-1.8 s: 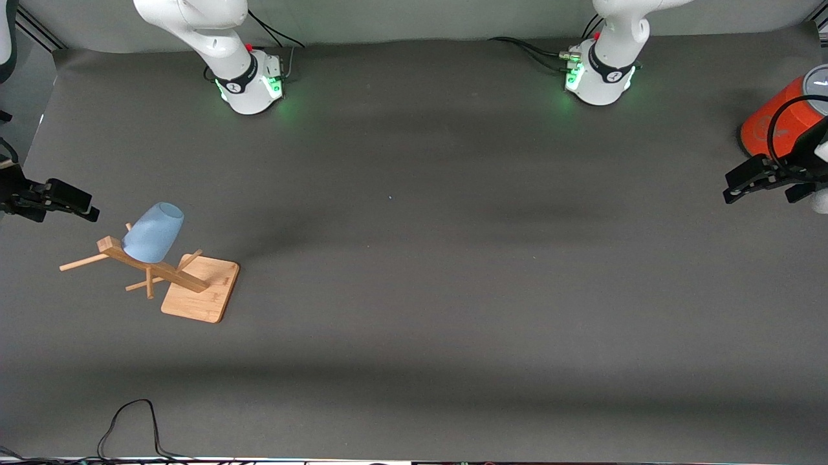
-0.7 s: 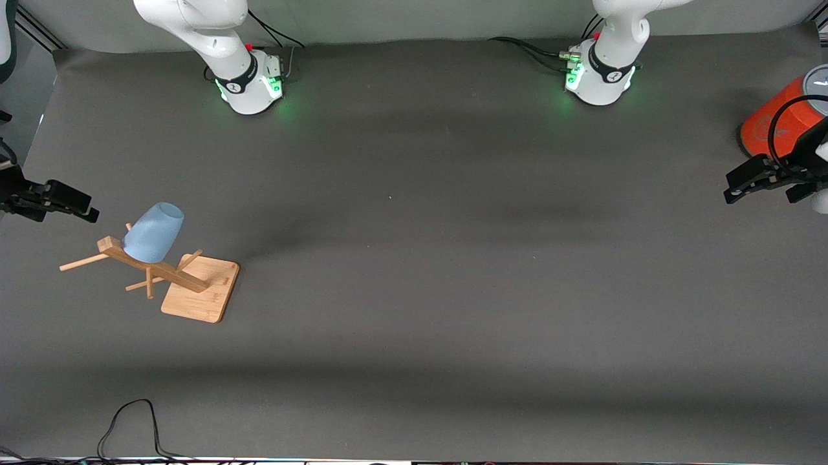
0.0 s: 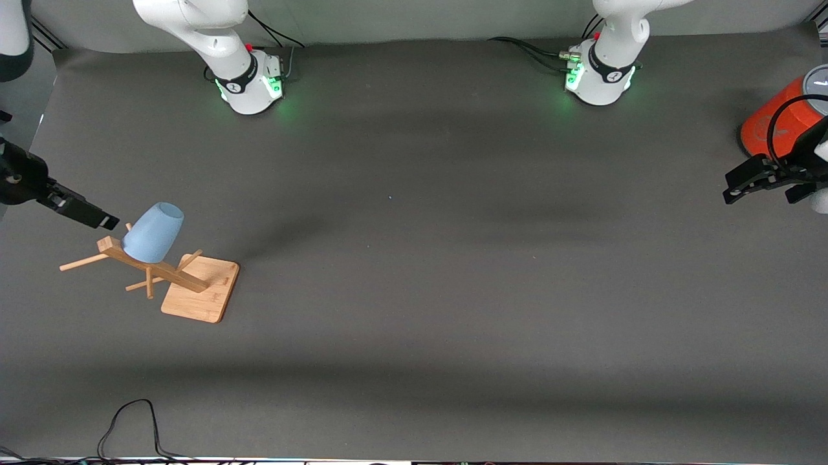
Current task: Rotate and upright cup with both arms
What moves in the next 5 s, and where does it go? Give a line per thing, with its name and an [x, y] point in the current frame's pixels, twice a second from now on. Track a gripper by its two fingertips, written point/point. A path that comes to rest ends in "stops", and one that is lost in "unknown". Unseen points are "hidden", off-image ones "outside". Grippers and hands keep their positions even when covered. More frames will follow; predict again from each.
light blue cup: [154, 232] [154, 232] [154, 232] [154, 232] [154, 232] [154, 232] [162, 228] [184, 220] [242, 203] [300, 187] [359, 183]
robot's right gripper: [79, 202]/[112, 224] [85, 195]/[113, 221] [116, 206]/[141, 232] [133, 221]/[156, 246] [146, 224]/[168, 247] [148, 226]/[168, 246] [153, 224]/[174, 245] [165, 214]/[186, 235] [186, 203]/[208, 225] [247, 182]/[273, 202] [359, 170]/[381, 194]

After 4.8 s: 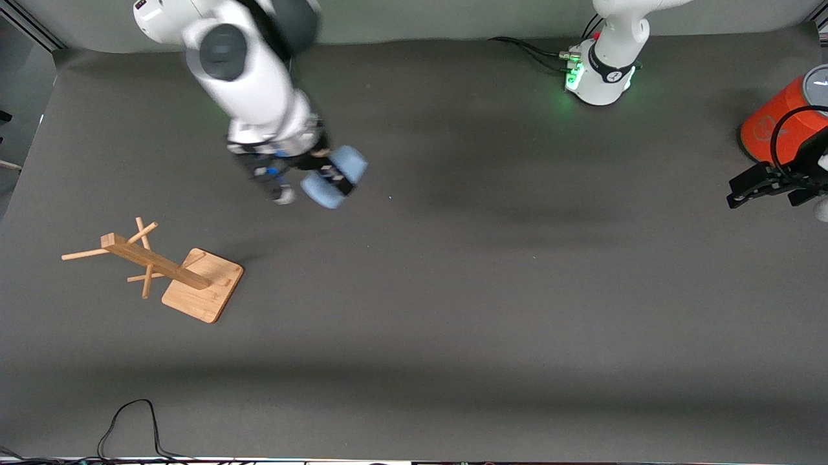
light blue cup: [334, 177] [395, 191] [436, 204] [444, 216] [452, 227] [455, 234] [458, 244] [464, 254] [477, 260] [486, 266] [496, 273]
robot's left gripper: [732, 203]/[789, 201] [736, 206]/[792, 201] [742, 213]/[796, 206] [693, 233]/[739, 224] [677, 237]/[722, 228] [661, 239]/[705, 231] [595, 249]/[637, 236] [506, 260]/[543, 241] [457, 259]/[486, 237] [467, 289]/[490, 260] [466, 288]/[488, 261]
robot's right gripper: [319, 170]/[343, 192] [399, 179]/[416, 204] [435, 198]/[444, 223] [443, 219]/[450, 243] [444, 217]/[451, 245] [446, 218]/[453, 248] [402, 194]/[411, 232] [256, 174]/[283, 213] [103, 184]/[144, 204] [53, 212]/[98, 220] [37, 222]/[84, 228]

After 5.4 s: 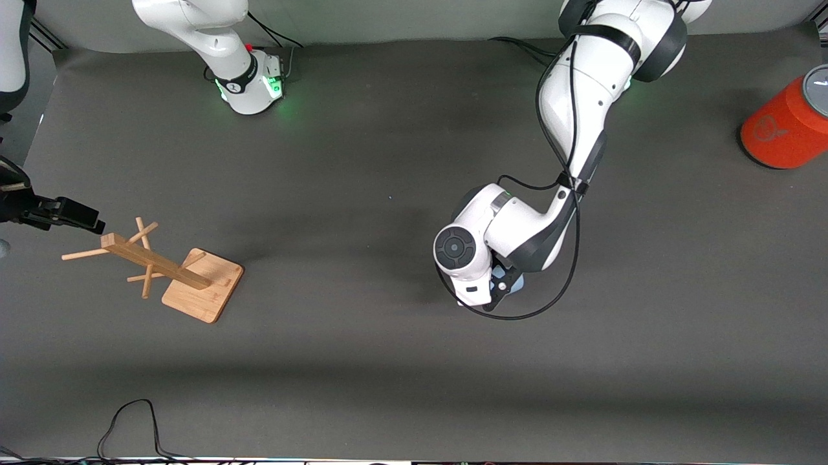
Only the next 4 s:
light blue cup: [502, 280] [503, 294] [495, 262] [461, 212] [435, 184] [428, 179] [433, 182] stops
robot's left gripper: [477, 277]/[486, 265] [486, 269]/[487, 267] [492, 245]/[493, 243] [476, 197]/[478, 197] [450, 173]/[452, 173] [439, 165]/[442, 165] [429, 169]/[458, 172] [442, 199]/[481, 195] [575, 265]/[622, 253]

